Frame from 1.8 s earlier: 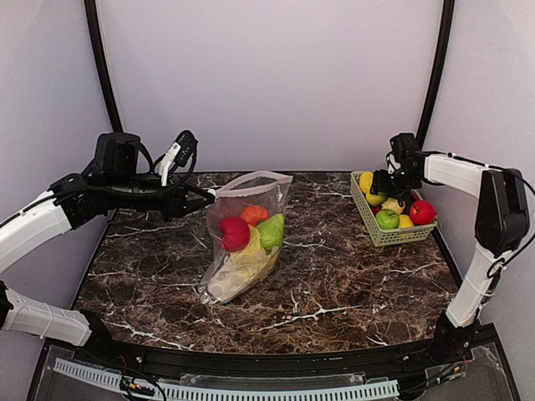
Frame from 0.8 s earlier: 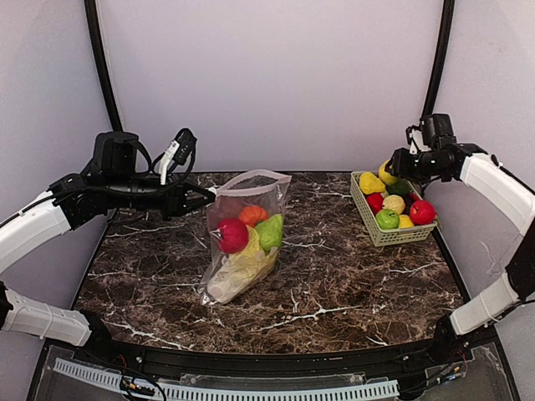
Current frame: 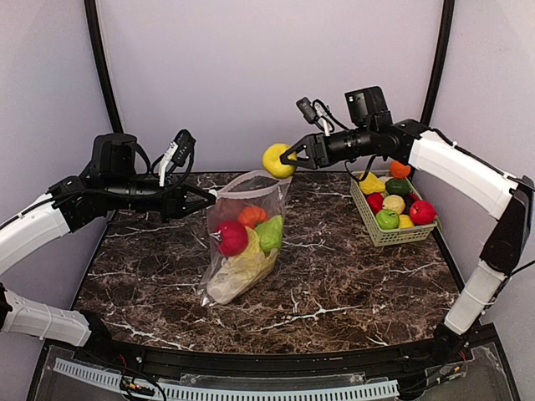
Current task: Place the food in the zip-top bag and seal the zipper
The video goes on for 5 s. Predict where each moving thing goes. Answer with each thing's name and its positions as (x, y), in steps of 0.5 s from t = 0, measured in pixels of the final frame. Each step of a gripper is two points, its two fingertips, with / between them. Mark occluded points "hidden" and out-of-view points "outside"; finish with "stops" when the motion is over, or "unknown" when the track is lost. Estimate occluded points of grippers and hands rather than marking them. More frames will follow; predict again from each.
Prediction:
clear zip-top bag: (246, 236) (246, 238) (245, 241) (240, 246) (241, 242) (275, 226) (283, 226) (287, 231) (286, 223) (277, 219) (266, 220)
yellow apple: (279, 160) (264, 183) (242, 207) (233, 231) (237, 235) (268, 221) (278, 221) (281, 221) (279, 218) (268, 214) (254, 214)
red tomato: (231, 238) (231, 239) (230, 244) (214, 258) (212, 257) (251, 246) (262, 247) (265, 248) (264, 246) (261, 244) (259, 245)
small orange pumpkin: (252, 217) (256, 220) (260, 225) (261, 231) (262, 230) (299, 215) (306, 213) (309, 212) (305, 208) (285, 199) (259, 200)
green pear: (269, 233) (271, 238) (272, 245) (267, 253) (266, 254) (300, 237) (310, 234) (314, 235) (312, 229) (301, 213) (282, 203)
pale napa cabbage: (241, 269) (241, 270) (239, 274) (234, 277) (234, 277) (282, 260) (290, 260) (292, 261) (291, 258) (286, 251) (279, 247)
robot's left gripper: (214, 198)/(215, 200) (214, 199)/(215, 200) (216, 200)/(217, 201) (216, 197)/(217, 199) (214, 196)/(215, 197) (221, 191)/(222, 193) (236, 195)/(237, 196) (238, 196)/(239, 197) (236, 194)/(237, 196) (232, 192)/(233, 193) (232, 193)/(233, 194)
robot's right gripper: (282, 160)/(290, 158) (264, 183)/(270, 179) (239, 210)/(244, 206) (233, 231)/(241, 225) (237, 223)/(250, 213) (256, 195)/(275, 181) (269, 195)/(283, 187) (259, 193)/(268, 188) (293, 150)/(304, 144) (361, 172)/(377, 172) (375, 180)/(397, 180)

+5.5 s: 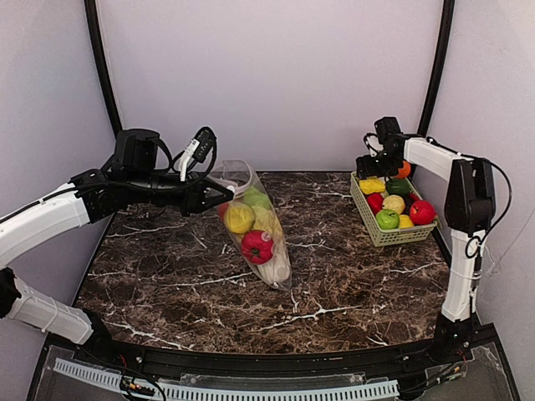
clear zip-top bag: (252, 222) (250, 219) (281, 224) (283, 228) (282, 229) (280, 229) (278, 229) (275, 234) (275, 236) (276, 240) (276, 242)
yellow apple: (239, 218) (245, 205) (271, 223) (274, 227) (272, 229) (269, 229) (268, 230) (264, 232) (264, 234) stops
lumpy yellow fruit: (371, 183) (372, 183) (371, 170) (349, 149) (300, 175) (300, 212) (299, 229) (297, 229) (297, 231) (300, 235) (300, 237)
red tomato: (257, 246) (230, 238) (248, 245) (250, 247) (247, 246) (245, 246) (242, 247) (239, 251) stops
small orange pumpkin: (230, 211) (253, 196) (296, 215) (303, 222) (303, 226) (300, 229) hidden hidden hidden hidden hidden
green pear: (256, 201) (276, 208) (301, 240) (303, 247) (298, 252) (297, 253) (296, 253) (295, 254) (295, 256) (296, 260) (296, 262)
pale napa cabbage: (271, 246) (246, 255) (270, 262) (272, 265) (269, 267) (266, 267) (263, 267) (259, 270) stops
robot's left gripper: (231, 195)/(232, 196) (242, 152)/(243, 154) (243, 191)/(243, 192) (243, 189)/(243, 190) (244, 187)/(244, 189) (244, 187)/(244, 188) (244, 187)/(244, 188) (244, 188)/(245, 190) (245, 193)/(246, 194) (246, 194)/(247, 195) (246, 191)/(248, 200)
robot's right gripper: (359, 175)/(381, 172) (360, 179)/(375, 176) (361, 164)/(376, 163) (332, 126)/(345, 128) (291, 157)/(298, 163) (285, 171)/(296, 177) (285, 172)/(301, 175) (268, 180)/(278, 157) (247, 205)/(254, 181) (252, 197)/(252, 197) (254, 197)/(254, 197)

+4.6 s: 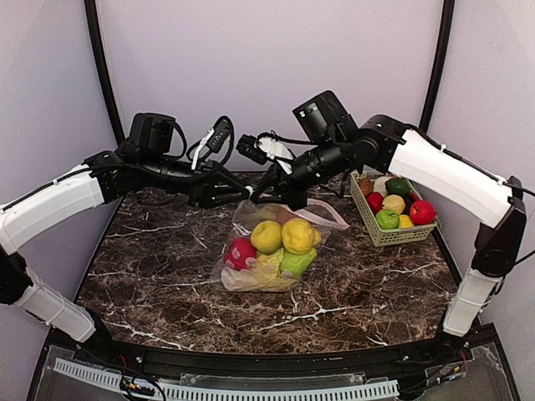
clear zip-top bag: (276, 241) (276, 242) (274, 242) (272, 242) (270, 242) (267, 240) (261, 237) (257, 232) (251, 227) (245, 224) (241, 224)
yellow apple: (267, 236) (266, 238) (266, 239) (265, 239) (264, 239) (260, 237) (254, 234) (248, 229) (241, 224) (235, 221) (231, 221)
lumpy yellow fruit: (300, 236) (299, 237) (299, 239) (299, 239) (298, 240) (293, 239) (286, 237) (279, 230) (269, 224) (261, 220) (257, 219)
red tomato: (240, 253) (239, 253) (238, 254) (238, 254) (237, 253) (233, 251) (228, 247) (225, 241) (218, 234) (214, 231) (211, 232)
green pear: (297, 261) (295, 263) (294, 264) (293, 265) (292, 266) (287, 264) (278, 262) (272, 256) (261, 251) (253, 247) (248, 246)
pale napa cabbage: (259, 273) (258, 274) (257, 275) (256, 275) (254, 275) (252, 273) (248, 270) (246, 265) (241, 260) (238, 258) (236, 258)
robot's left gripper: (246, 188)/(248, 195) (247, 195)/(248, 199) (247, 198)/(247, 198) (247, 197)/(247, 198) (247, 197)/(247, 197) (245, 195)/(245, 196) (233, 189)/(233, 190) (222, 179)/(222, 179) (213, 175)/(213, 175) (205, 171)/(205, 171) (199, 171)/(199, 171)
robot's right gripper: (253, 200)/(253, 200) (254, 197)/(254, 197) (253, 193)/(257, 181) (251, 191)/(253, 183) (249, 189)/(250, 188) (249, 187)/(250, 186) (261, 192)/(261, 190) (279, 196)/(279, 194) (285, 201)/(286, 200) (291, 208)/(292, 207) (297, 211)/(298, 210)

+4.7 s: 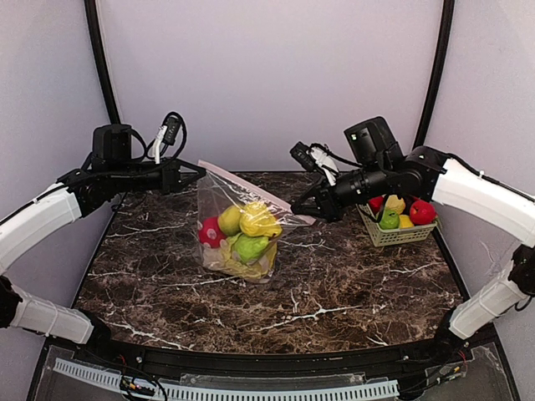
clear zip-top bag: (243, 224) (239, 223) (228, 229) (220, 235) (223, 231) (231, 233) (257, 237) (273, 238) stops
yellow apple: (233, 221) (230, 221) (222, 223) (216, 230) (219, 226) (227, 227) (275, 238) (305, 241) stops
lumpy yellow fruit: (259, 220) (255, 219) (239, 232) (220, 246) (230, 242) (246, 244) (277, 237) (295, 230) stops
red tomato: (212, 231) (209, 232) (205, 226) (207, 225) (204, 223) (207, 226) (242, 222) (263, 219) stops
small orange pumpkin: (264, 228) (263, 229) (252, 234) (239, 244) (246, 244) (257, 244) (272, 252) (282, 255) stops
green pear: (251, 246) (246, 246) (228, 253) (210, 261) (216, 257) (230, 259) (261, 245) (281, 232) stops
pale napa cabbage: (237, 258) (236, 258) (229, 262) (222, 271) (223, 263) (222, 256) (237, 242) (247, 233) stops
robot's left gripper: (202, 171)/(203, 171) (197, 172)/(198, 173) (198, 172)/(198, 172) (203, 176)/(203, 177) (204, 174)/(204, 174) (206, 178)/(208, 179) (207, 184)/(213, 188) (168, 185)/(184, 180) (107, 182)/(132, 174) (79, 193)/(110, 187) (75, 195)/(106, 190)
robot's right gripper: (294, 209)/(295, 208) (298, 213)/(299, 212) (286, 228)/(287, 227) (241, 264)/(242, 262) (240, 261)/(253, 243) (284, 204)/(311, 193) (311, 194)/(340, 191) (359, 189)/(386, 195) (411, 176)/(438, 185) (416, 183)/(444, 187) (419, 180)/(448, 182)

